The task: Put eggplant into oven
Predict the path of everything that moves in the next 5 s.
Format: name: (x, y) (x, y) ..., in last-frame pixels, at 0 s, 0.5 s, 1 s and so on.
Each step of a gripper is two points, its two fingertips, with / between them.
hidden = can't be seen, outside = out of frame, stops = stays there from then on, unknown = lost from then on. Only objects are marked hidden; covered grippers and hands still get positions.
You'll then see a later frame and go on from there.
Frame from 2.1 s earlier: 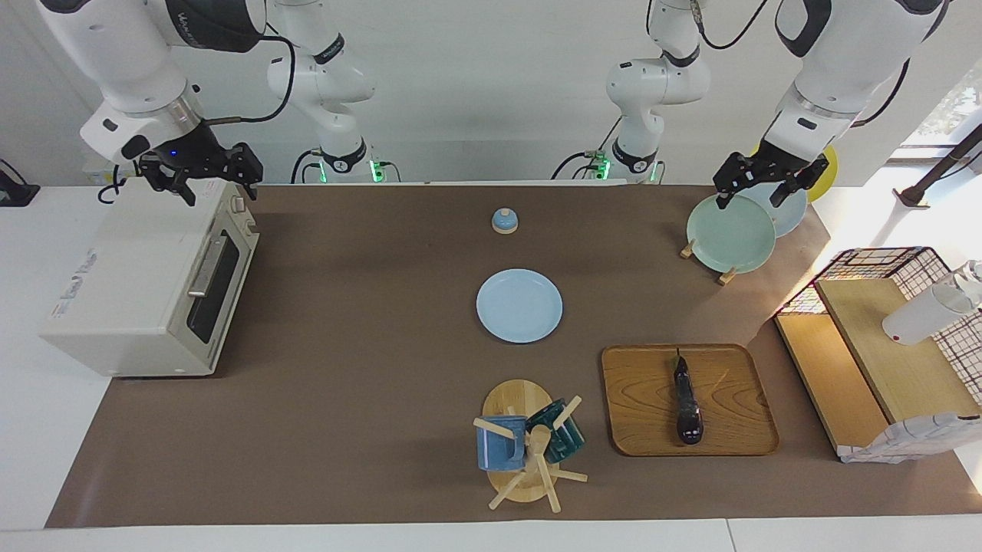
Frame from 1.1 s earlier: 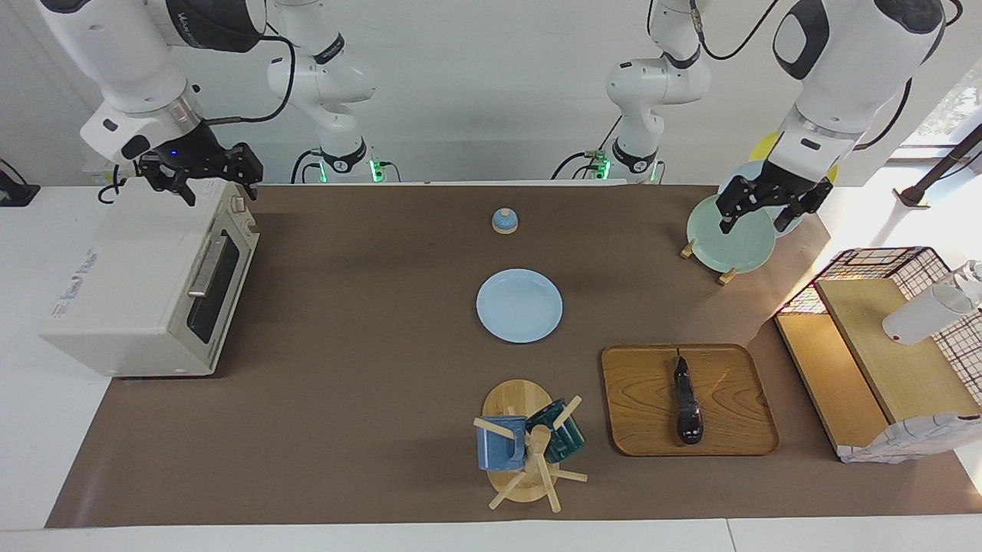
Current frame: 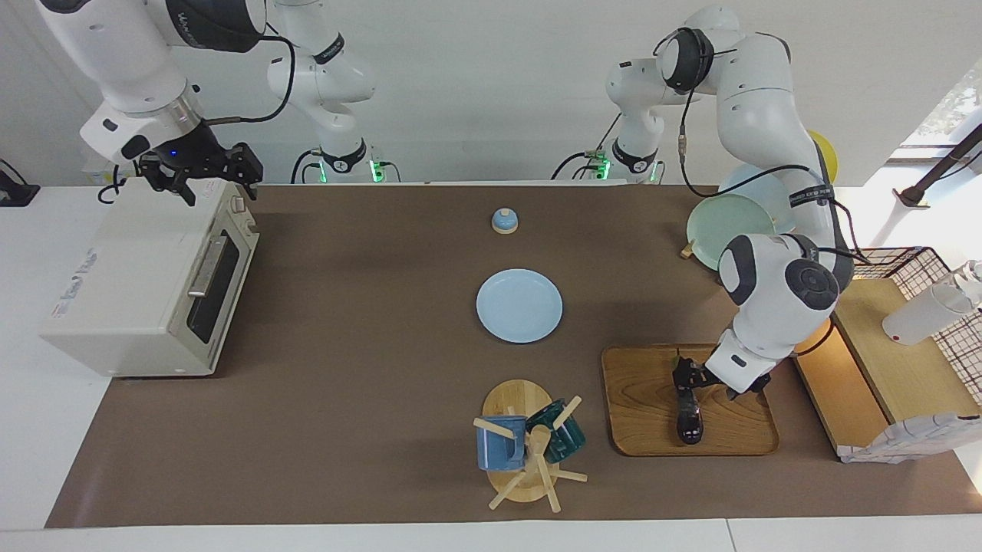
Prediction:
dark purple eggplant: (687, 402) (687, 402) (689, 401) (683, 376) (631, 320) (562, 309) (536, 308) stops
oven door with glass window: (216, 287) (216, 287) (216, 287) (216, 287) (216, 287) (216, 287) (216, 287) (220, 288) (229, 291) (249, 303) (257, 307)
robot's left gripper: (685, 392)/(730, 394) (665, 397)/(709, 401) (677, 401)/(695, 402) (688, 378)/(705, 380) (616, 314)/(633, 314) (542, 310)/(557, 310) (525, 310)/(539, 310) (522, 309)/(544, 309) (558, 304)/(602, 304) (673, 288)/(724, 289) (709, 230)/(763, 231)
robot's right gripper: (193, 202)/(251, 197) (193, 202)/(251, 197) (193, 202)/(251, 197) (203, 212)/(244, 208) (227, 227)/(227, 227) (217, 246)/(217, 246) (212, 253)/(212, 253) (213, 256)/(214, 256) (253, 266)/(254, 266) (301, 295)/(301, 295) (306, 299)/(306, 299)

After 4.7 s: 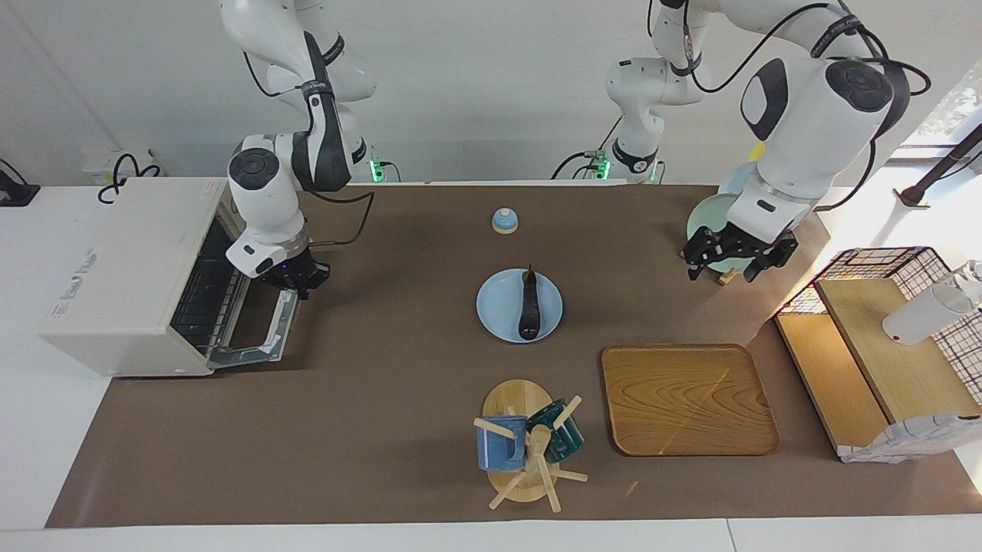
dark purple eggplant: (529, 307) (529, 307) (529, 307) (529, 307) (529, 307) (529, 307) (529, 307) (529, 307) (519, 301) (493, 300) (415, 294)
light blue plate: (519, 305) (519, 305) (519, 305) (519, 305) (519, 305) (519, 305) (519, 305) (519, 305) (518, 301) (500, 301) (424, 294)
robot's left gripper: (704, 265)/(756, 265) (702, 217)/(754, 217) (704, 205)/(756, 205) (705, 203)/(757, 203) (701, 202)/(753, 204) (703, 202)/(754, 204) stops
robot's right gripper: (305, 298)/(305, 298) (308, 302)/(309, 302) (321, 304)/(321, 304) (409, 294)/(409, 294) (530, 269)/(547, 268) (559, 297)/(577, 295) (551, 301)/(567, 300) (552, 299)/(562, 298) (555, 300)/(558, 299) (537, 295)/(537, 295) (473, 290)/(474, 290)

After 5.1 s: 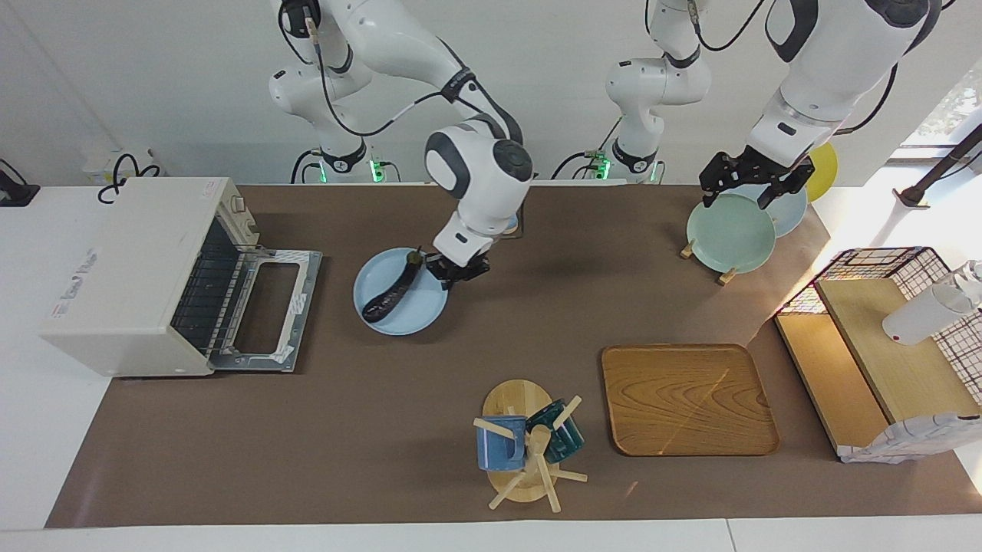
dark purple eggplant: (391, 291) (280, 286) (222, 296) (211, 297) (220, 293) (223, 293) (223, 291) (222, 291) (220, 291) (206, 291) hidden
light blue plate: (400, 291) (288, 279) (228, 288) (215, 287) (220, 287) (221, 287) (221, 287) (221, 287) (219, 286) (207, 283) (187, 282)
oven door with glass window: (267, 310) (267, 310) (267, 310) (267, 310) (267, 310) (267, 310) (267, 310) (267, 310) (263, 308) (253, 303) (222, 290)
robot's right gripper: (444, 289)/(445, 289) (325, 268)/(326, 268) (250, 278)/(251, 278) (257, 276)/(259, 276) (249, 272)/(268, 268) (309, 291)/(310, 291) (321, 311)/(322, 311) (316, 314)/(316, 313) (312, 312)/(312, 312) (283, 288)/(284, 288) (207, 264)/(208, 264)

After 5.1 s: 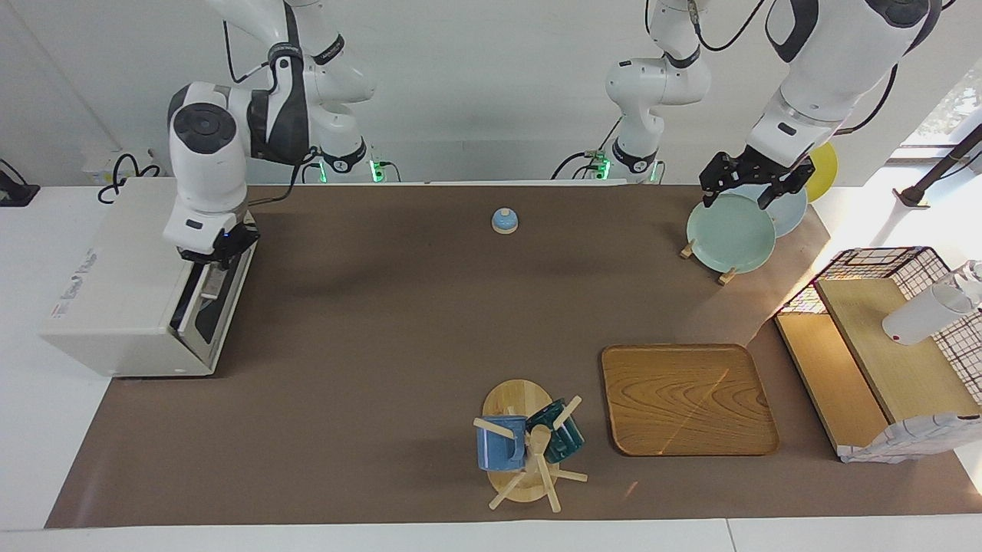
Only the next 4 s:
robot's right gripper: (208, 264)/(208, 264) (208, 252)/(233, 245) (197, 219)/(254, 209) (209, 230)/(263, 221) (208, 224)/(263, 215) (205, 224)/(260, 215) (195, 222)/(251, 214) stops

